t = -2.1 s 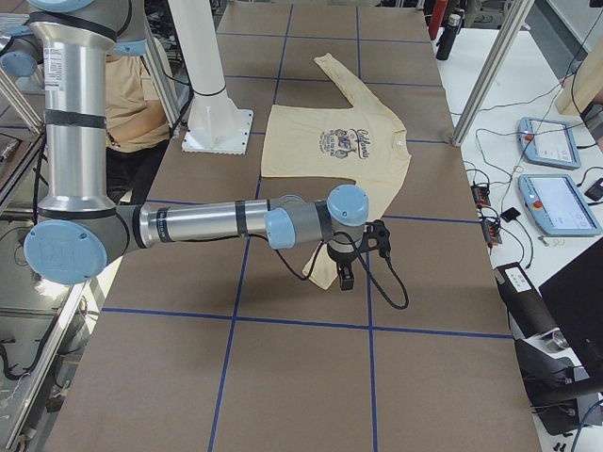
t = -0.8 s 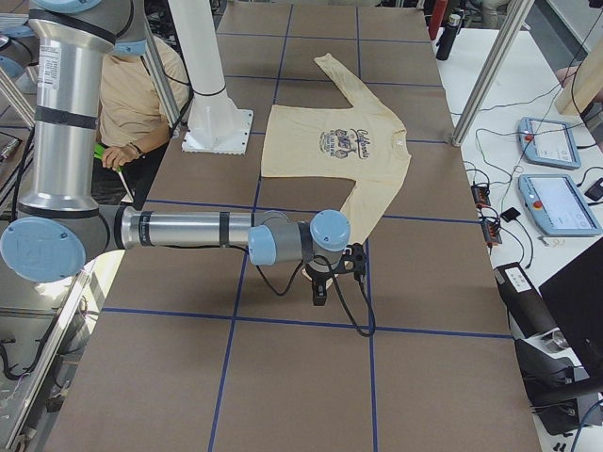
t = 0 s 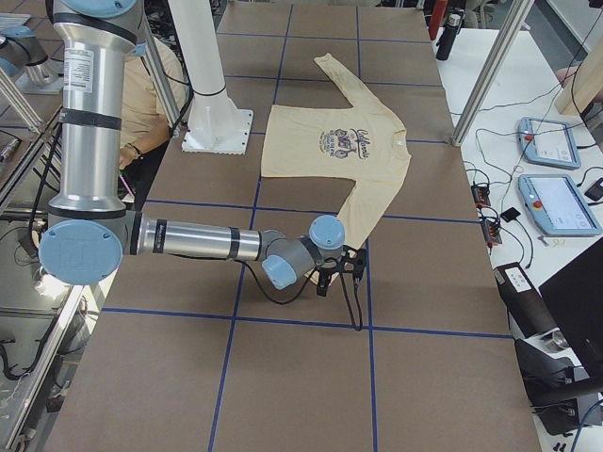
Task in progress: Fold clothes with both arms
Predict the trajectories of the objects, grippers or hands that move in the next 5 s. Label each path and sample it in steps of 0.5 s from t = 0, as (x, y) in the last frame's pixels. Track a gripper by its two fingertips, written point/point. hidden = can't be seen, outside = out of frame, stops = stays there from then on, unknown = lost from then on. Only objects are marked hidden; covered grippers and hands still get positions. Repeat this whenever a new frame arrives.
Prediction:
pale yellow long-sleeved shirt: (343, 150) (343, 150) (343, 150) (343, 150) (343, 150) (343, 150) (343, 150) (343, 149) (343, 146) (342, 142) (339, 138)
robot's right gripper: (330, 263)/(324, 290) (329, 262)/(323, 287) (334, 267)/(325, 289) (335, 270)/(327, 292) (334, 271)/(326, 292) (332, 275)/(325, 291) (329, 278)/(328, 279) (341, 244)/(341, 245) (368, 177)/(368, 177) (369, 126)/(369, 127) (371, 94)/(371, 95)

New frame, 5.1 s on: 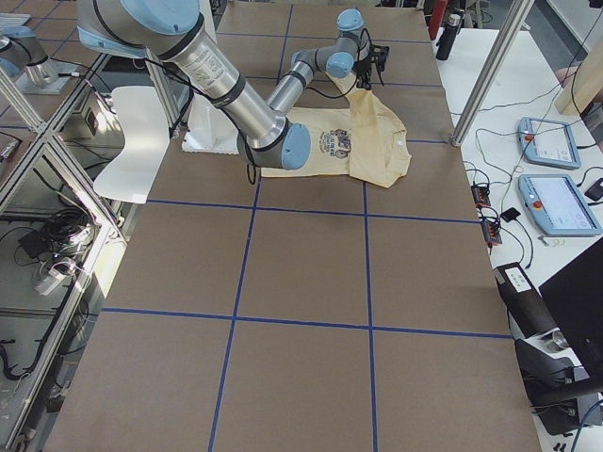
robot's left gripper: outside outside outside (342, 0)/(336, 6) (338, 27)/(334, 33) (333, 41)/(330, 46) (332, 47)/(329, 51) (333, 51)/(330, 55) (331, 54)/(328, 58) (323, 58)/(323, 58) (335, 63)/(335, 63)
robot's right gripper: (369, 90)/(369, 90) (359, 87)/(359, 87) (357, 89)/(357, 89) (359, 75)/(356, 85) (360, 67)/(353, 84) (355, 81)/(348, 99) (352, 88)/(345, 106) (352, 91)/(345, 109) (352, 92)/(345, 109) (352, 91)/(345, 109) (355, 104)/(348, 123)

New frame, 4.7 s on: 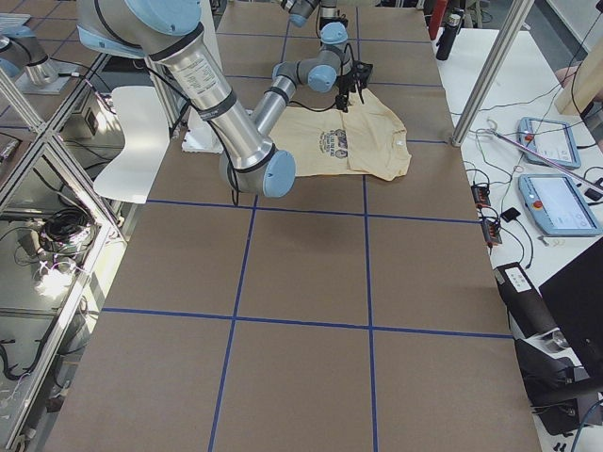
robot's left gripper: (324, 59)/(324, 59) (348, 67)/(348, 67) (359, 86)/(359, 86) (364, 106)/(364, 106) (360, 128)/(360, 128) (354, 139)/(354, 139) (351, 138)/(353, 142) (334, 118)/(336, 121) (326, 93)/(327, 93) stops
robot's right gripper: (353, 94)/(346, 112) (358, 114)/(351, 133) (365, 142)/(359, 162) (366, 166)/(362, 187) (368, 180)/(365, 202) (370, 185)/(367, 206) (369, 184)/(365, 205) (348, 160)/(338, 179) (308, 150)/(295, 166) (276, 162)/(262, 175) (271, 165)/(258, 176)

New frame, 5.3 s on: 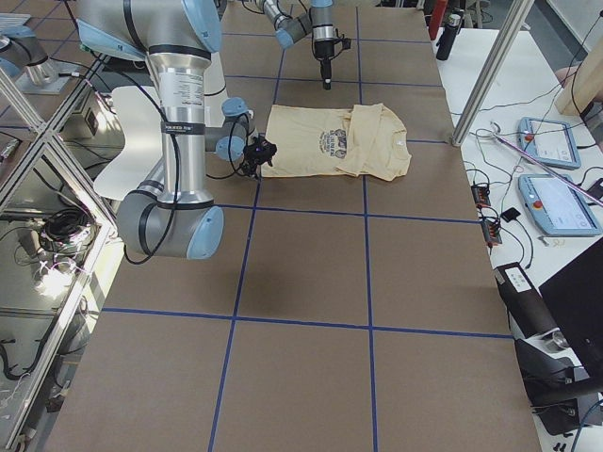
robot's left gripper: (326, 90)/(328, 91) (326, 90)/(328, 91) (324, 90)/(326, 92) (309, 88)/(311, 90) (285, 97)/(290, 102) (273, 103)/(277, 109) (272, 104)/(276, 109) (272, 105)/(276, 109) (273, 106)/(275, 109) (273, 101)/(273, 101) (267, 87)/(267, 87)
robot's right gripper: (270, 167)/(258, 178) (270, 170)/(260, 180) (266, 170)/(266, 171) (266, 166)/(265, 167) (265, 166)/(265, 166) (265, 165)/(265, 165) (265, 165)/(265, 165) (265, 165)/(265, 166) (265, 166)/(265, 166) (265, 165)/(265, 165) (261, 151)/(260, 151)

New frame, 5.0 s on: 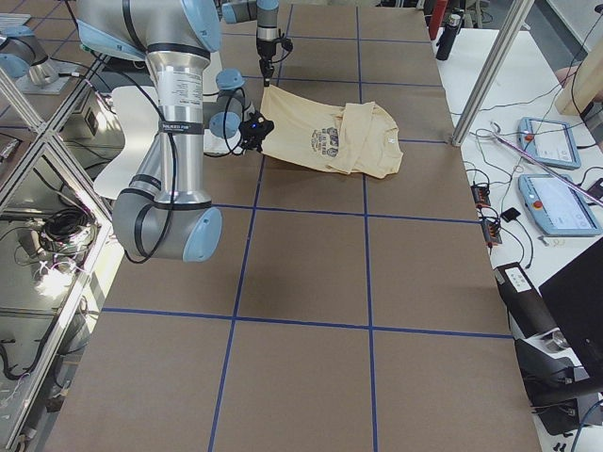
pale yellow long-sleeved shirt: (330, 135) (342, 136) (351, 137) (357, 138) (363, 138) stops
robot's left gripper: (267, 87)/(267, 87) (297, 83)/(297, 83) (335, 86)/(335, 86) (354, 85)/(354, 85) (369, 93)/(369, 93) (375, 97)/(376, 97) (378, 99)/(378, 100) (379, 98)/(380, 99) (384, 86)/(387, 88) stops
robot's right gripper: (261, 151)/(260, 151) (293, 144)/(292, 144) (345, 148)/(344, 149) (378, 149)/(377, 150) (389, 160)/(389, 160) (391, 168)/(391, 169) (392, 169)/(392, 170) (397, 162)/(390, 171) (388, 147)/(375, 161) (350, 145)/(334, 160) (342, 152)/(326, 167)

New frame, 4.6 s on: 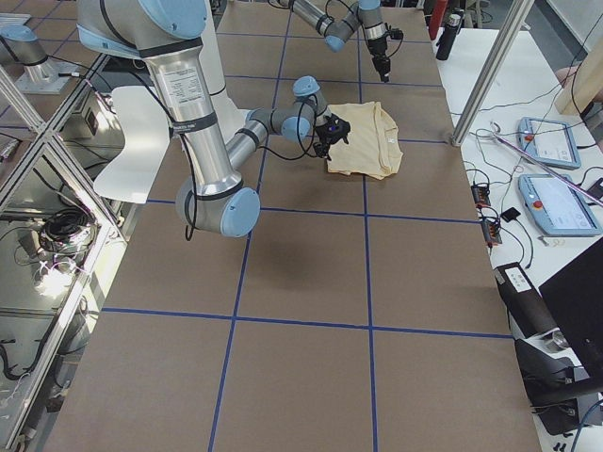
pale yellow long-sleeved shirt: (364, 139) (363, 139) (363, 139) (353, 142) (332, 147) (312, 152) (307, 152) stops
robot's left gripper: (384, 82)/(387, 83) (383, 82)/(386, 83) (383, 82)/(386, 83) (383, 82)/(386, 83) (382, 81)/(385, 82) (375, 78)/(378, 79) (359, 83)/(363, 83) (333, 98)/(338, 100) (317, 110)/(322, 114) (315, 112)/(319, 115) (316, 114)/(316, 114)
robot's right gripper: (347, 145)/(331, 160) (341, 155)/(325, 169) (339, 160)/(324, 173) (334, 167)/(332, 169) (314, 160)/(314, 160) (261, 146)/(261, 146) (251, 138)/(241, 146) (272, 130)/(255, 144) (298, 132)/(281, 146) stops

